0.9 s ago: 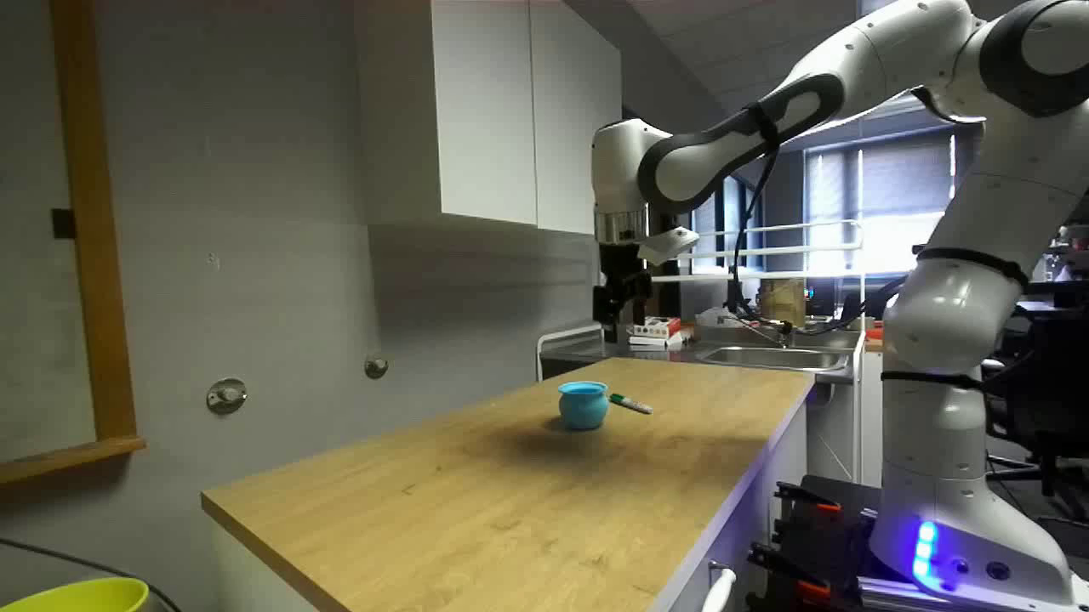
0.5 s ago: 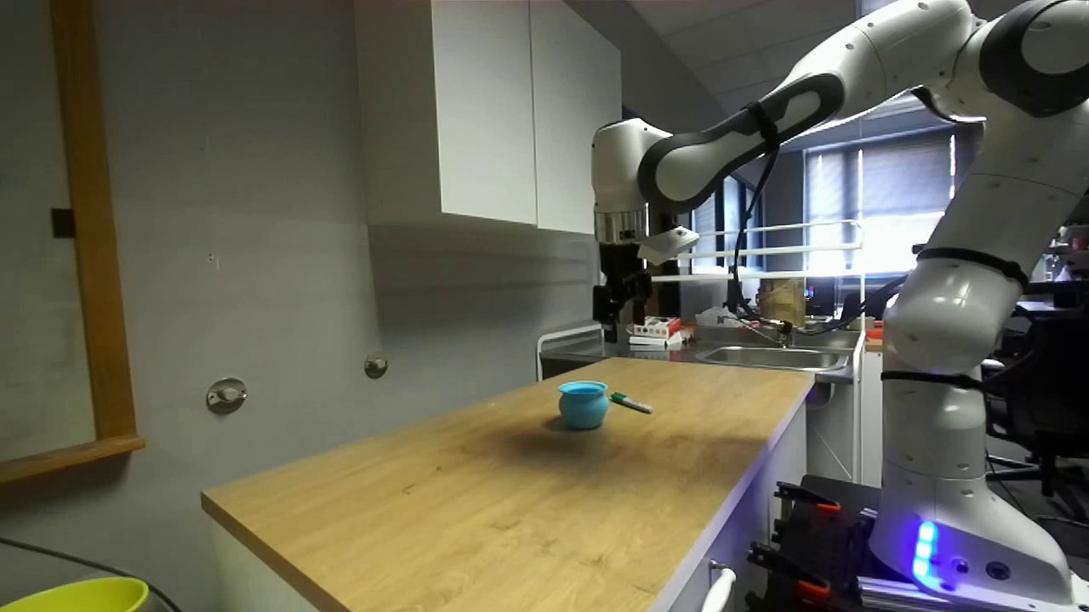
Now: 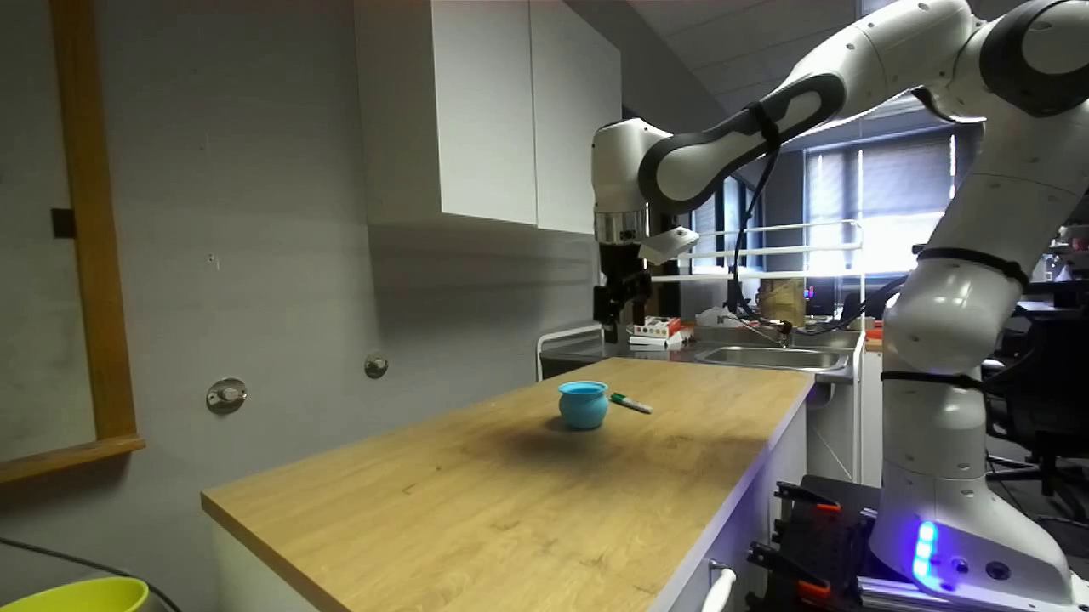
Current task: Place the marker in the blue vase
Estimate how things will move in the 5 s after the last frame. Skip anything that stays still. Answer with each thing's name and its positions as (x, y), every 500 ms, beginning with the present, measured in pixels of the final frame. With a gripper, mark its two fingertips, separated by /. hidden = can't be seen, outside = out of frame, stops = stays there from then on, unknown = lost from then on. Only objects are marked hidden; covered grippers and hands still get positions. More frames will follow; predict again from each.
marker with green cap: (631, 403) (631, 403) (631, 403) (631, 403) (631, 403) (631, 403) (631, 403) (630, 403) (627, 396) (623, 382) (617, 361)
gripper: (637, 322)/(613, 339) (638, 330)/(620, 352) (646, 322)/(627, 342) (655, 333)/(632, 347) (653, 351)/(629, 363) (635, 363)/(612, 376) (635, 376)/(611, 389) (637, 397)/(617, 408) (625, 399)/(618, 403) (622, 393)/(617, 396) (616, 353)/(611, 356)

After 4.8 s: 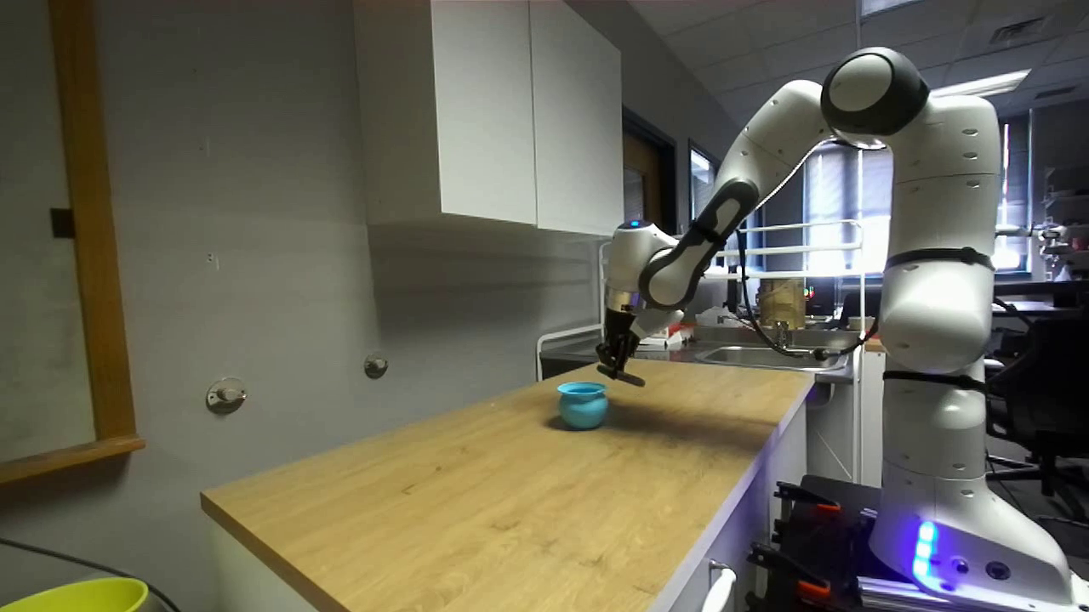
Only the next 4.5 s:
marker with green cap: (621, 374) (611, 342) (600, 316) (586, 330) (571, 343) (566, 354) (570, 364) (575, 372) (577, 400) (577, 401)
gripper: (618, 371)/(612, 374) (612, 330)/(605, 333) (600, 304)/(592, 307) (584, 302)/(576, 305) (564, 321)/(555, 324) (561, 341)/(553, 345) (565, 347)/(557, 351) (575, 355)/(567, 359) (575, 357)/(567, 361) (583, 354)/(559, 363)

